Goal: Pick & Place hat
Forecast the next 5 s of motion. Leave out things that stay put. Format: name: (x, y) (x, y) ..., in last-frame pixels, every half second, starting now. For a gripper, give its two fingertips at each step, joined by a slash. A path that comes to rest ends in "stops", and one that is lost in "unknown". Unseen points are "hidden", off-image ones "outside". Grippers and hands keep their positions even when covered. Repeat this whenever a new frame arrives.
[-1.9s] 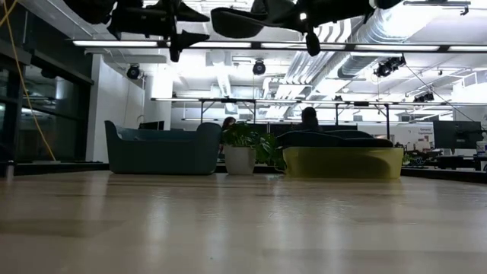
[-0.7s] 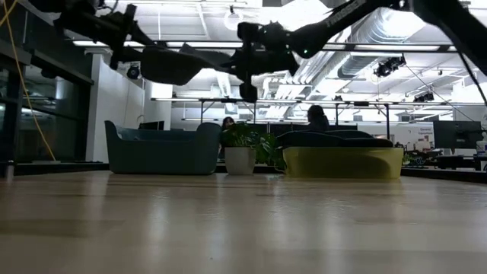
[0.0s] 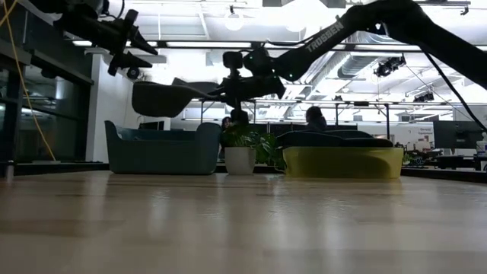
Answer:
dark gray cap: (171, 97) (171, 109) (173, 120) (175, 124) (181, 132) (183, 135) (183, 135) (183, 135) (183, 135) (183, 135) (180, 132)
robot's left gripper: (153, 66)/(159, 54) (153, 67)/(158, 55) (153, 68)/(158, 56) (152, 69)/(158, 57) (152, 70)/(157, 57) (164, 83)/(170, 70) (164, 99)/(168, 94) (166, 106)/(165, 107) (166, 121)/(165, 126) (169, 130)/(167, 138) (168, 136)/(167, 142)
robot's right gripper: (206, 93)/(206, 93) (205, 91)/(206, 95) (205, 90)/(206, 98) (206, 84)/(209, 99) (218, 65)/(220, 79) (238, 55)/(241, 65) (276, 48)/(280, 56) (286, 43)/(291, 53) (292, 47)/(296, 55) stops

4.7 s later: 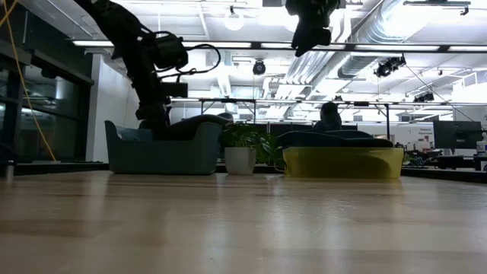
dark gray cap: (183, 135) (178, 130) (172, 124) (168, 123) (165, 130) (160, 139) stops
robot's left gripper: (170, 136)/(168, 143) (166, 138)/(166, 140) (157, 123)/(157, 123) (135, 114)/(135, 114) (143, 131)/(143, 131) (151, 132)/(153, 136) (165, 115)/(168, 116) (180, 110)/(186, 102) (173, 98)/(182, 81) (176, 95)/(188, 75) (171, 99)/(186, 79)
robot's right gripper: (294, 47)/(297, 56) (295, 48)/(299, 56) (296, 50)/(300, 58) (296, 50)/(300, 58) (295, 50)/(299, 58) (296, 51)/(300, 58) (302, 52)/(305, 59) (314, 56)/(315, 66) (339, 63)/(339, 77) (352, 65)/(348, 85) (370, 63)/(364, 84)

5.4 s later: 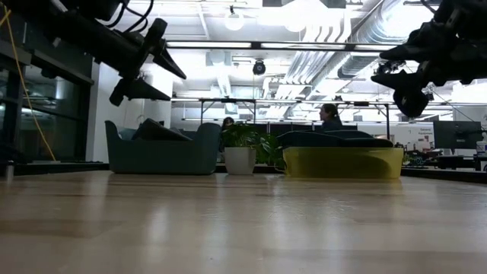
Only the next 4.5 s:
robot's left gripper: (172, 97)/(187, 77) (170, 90)/(185, 69) (157, 83)/(163, 55) (140, 71)/(137, 40) (133, 82)/(128, 56) (131, 91)/(127, 69) stops

